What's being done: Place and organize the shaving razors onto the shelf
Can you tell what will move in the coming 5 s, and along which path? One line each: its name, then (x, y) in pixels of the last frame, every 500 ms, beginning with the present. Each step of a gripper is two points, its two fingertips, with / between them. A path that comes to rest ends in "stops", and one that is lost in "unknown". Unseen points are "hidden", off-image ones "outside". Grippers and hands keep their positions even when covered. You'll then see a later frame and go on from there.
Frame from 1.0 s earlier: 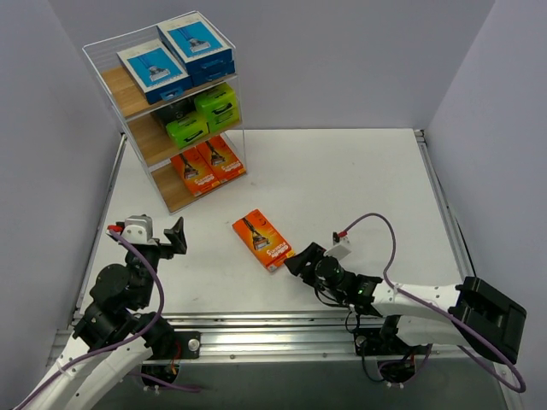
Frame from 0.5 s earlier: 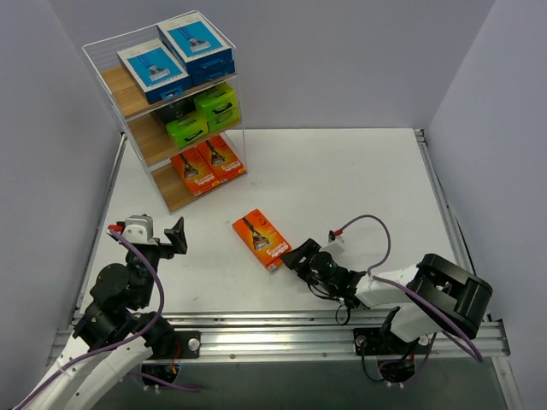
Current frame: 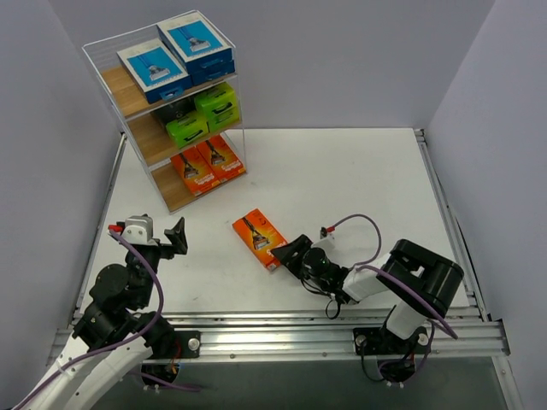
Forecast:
orange razor box: (262, 239) (260, 238) (254, 238) (247, 237) (238, 226) (225, 199) (214, 170) (213, 160) stops
robot's right gripper: (273, 251)/(282, 259) (272, 252)/(277, 258) (270, 253)/(272, 256) (267, 251)/(269, 253) (255, 236)/(257, 239) (246, 209)/(248, 211) (232, 183)/(234, 185) (226, 175)/(228, 178) (225, 168)/(226, 171) stops

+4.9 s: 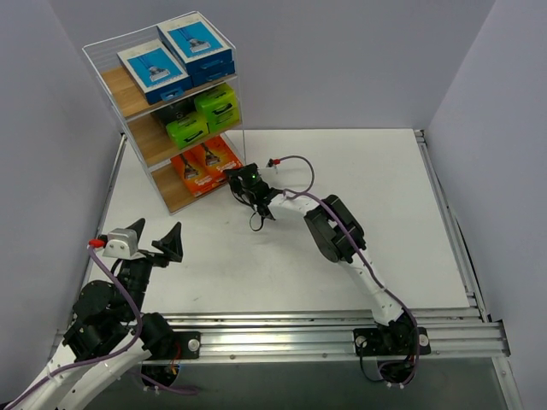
robot's left gripper: (144, 218)/(178, 221) (144, 218)/(178, 222) (143, 218)/(177, 222) (142, 219)/(176, 222) (142, 219)/(177, 222) (148, 217)/(182, 221) (156, 215)/(191, 220) (155, 215)/(190, 219) (154, 215)/(189, 219) (147, 215)/(183, 218) (148, 215)/(183, 217)
robot's right gripper: (226, 171)/(227, 174) (230, 167)/(232, 170) (229, 165)/(232, 171) (229, 161)/(234, 173) (231, 162)/(238, 175) (241, 171)/(251, 187) (258, 168)/(284, 178) (307, 179)/(339, 183) (318, 187)/(352, 189) (342, 181)/(372, 188) (338, 181)/(369, 185)

